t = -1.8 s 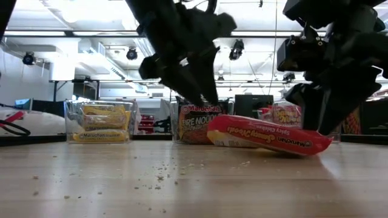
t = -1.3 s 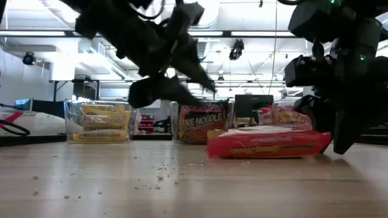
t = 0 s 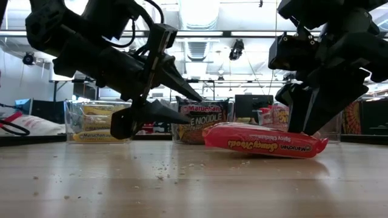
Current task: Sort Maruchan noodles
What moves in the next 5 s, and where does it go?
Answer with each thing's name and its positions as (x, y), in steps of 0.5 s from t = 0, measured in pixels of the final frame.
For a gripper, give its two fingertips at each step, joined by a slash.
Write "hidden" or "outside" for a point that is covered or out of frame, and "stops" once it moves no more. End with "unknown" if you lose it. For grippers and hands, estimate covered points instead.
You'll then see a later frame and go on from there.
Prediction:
red Saucy Noods packet: (265, 140) (267, 135) (268, 129) (268, 126) (267, 123) (271, 115) (279, 104) (287, 93) (290, 90) (291, 90) (292, 85)
robot's left gripper: (190, 122)/(200, 102) (211, 138)/(224, 114) (229, 123)/(242, 100) (233, 125)/(244, 107) (235, 122)/(243, 109) (240, 114)/(245, 105) (245, 100)/(249, 95) (258, 88)/(261, 84) (261, 82)/(264, 79) (261, 85)/(263, 81) (265, 76)/(267, 71)
robot's right gripper: (310, 139)/(294, 142) (316, 143)/(299, 146) (315, 144)/(299, 146) (315, 143)/(298, 145) (323, 123)/(306, 126) (308, 82)/(295, 88) (277, 38)/(269, 49) (279, 36)/(270, 50) (278, 41)/(270, 56) (275, 35)/(266, 50) (275, 36)/(266, 51)

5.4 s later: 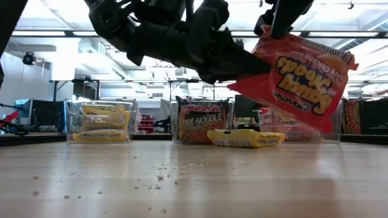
red Saucy Noods packet: (296, 81) (296, 79) (295, 80) (285, 70) (276, 61) (266, 49) (254, 30) (242, 11) (230, 0) (226, 0) (225, 0)
robot's left gripper: (266, 70)/(269, 66) (268, 65)/(270, 60) (267, 66)/(270, 61) (265, 63)/(270, 54) (261, 74)/(267, 64) (268, 65)/(278, 53) (246, 43)/(254, 30) (201, 42)/(206, 32) (203, 24)/(202, 12) (204, 24)/(204, 10) (213, 7)/outside
robot's right gripper: (274, 39)/(265, 54) (276, 46)/(266, 59) (274, 50)/(269, 57) (289, 58)/(283, 64) (290, 59)/(287, 61) (253, 25)/(256, 26) outside outside outside outside outside

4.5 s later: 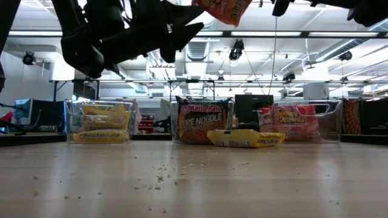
red Saucy Noods packet: (226, 0) (225, 0) (225, 0) (226, 0) (230, 3) (247, 18) (264, 42) (277, 56) (291, 71) (301, 84) (299, 91)
robot's left gripper: (204, 24)/(204, 10) (213, 7)/outside (215, 8)/outside (217, 9)/outside (217, 11)/(216, 2) (226, 27)/(226, 19) (241, 47)/(243, 41) (251, 67)/(254, 62) (275, 70)/(279, 66) (287, 87)/(291, 84) (283, 95)/(287, 93)
robot's right gripper: outside outside outside outside outside/(241, 2) outside/(259, 6) (276, 4)/(273, 20) (299, 26)/(299, 34) (323, 42)/(326, 45) (324, 42)/(328, 46) (323, 42)/(324, 45)

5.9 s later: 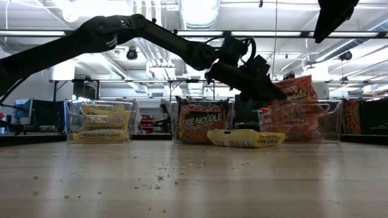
red Saucy Noods packet: (296, 104) (298, 116) (300, 123) stops
yellow creamy chicken ramen packet: (246, 138) (246, 138) (246, 138) (246, 138) (246, 138) (246, 138) (246, 138) (240, 139) (221, 140) stops
black Fire Noodle packet: (202, 121) (202, 121) (202, 121) (202, 121) (202, 121) (202, 121) (201, 121) (194, 121) (187, 121) (189, 121) (198, 121)
clear plastic bin: (202, 122) (202, 122) (202, 122) (202, 122) (202, 122) (202, 122) (200, 122) (193, 122) (189, 122) (190, 122) (198, 122)
robot's left gripper: (282, 99)/(286, 96) (283, 97)/(287, 94) (281, 92)/(287, 87) (268, 100)/(273, 92) (261, 112)/(270, 106) (252, 114)/(261, 113) (250, 131)/(261, 132) (234, 137)/(242, 140) (206, 105)/(209, 109) (200, 107)/(204, 112) (224, 108)/(230, 112)

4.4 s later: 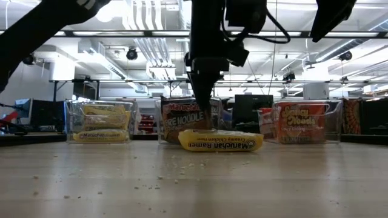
black Fire Noodle packet: (187, 121) (196, 121) (206, 121) stops
clear plastic bin: (189, 122) (197, 122) (205, 122) stops
robot's left gripper: (197, 104)/(200, 109) (222, 108)/(227, 112) (223, 99)/(229, 102) (184, 107)/(192, 113) (173, 124)/(191, 118) (174, 134)/(196, 125) (183, 146)/(207, 133) (191, 150)/(212, 131) (195, 152)/(210, 137) (201, 146)/(209, 138) (207, 138)/(210, 135)

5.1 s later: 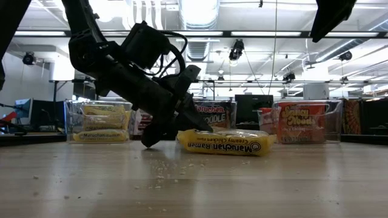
yellow creamy chicken ramen packet: (226, 142) (231, 138) (233, 135) (239, 132) (243, 141) (245, 146) stops
robot's left gripper: (208, 136)/(210, 134) (215, 125)/(215, 125) (219, 117)/(219, 117) (226, 104)/(226, 104) (236, 91)/(236, 91) (235, 96)/(235, 96) (217, 98)/(217, 98) (199, 107)/(199, 105) (192, 124)/(203, 102) (186, 135)/(198, 118) (170, 154)/(183, 140)
robot's right gripper: (312, 38)/(314, 42) (310, 37)/(311, 41) (300, 31)/(303, 37) (310, 62)/(312, 65) (289, 73)/(289, 84) (285, 90)/(283, 107) (280, 109)/(276, 130) (278, 125)/(274, 147) (278, 127)/(274, 150) (286, 142)/(283, 161) (284, 141)/(281, 162)

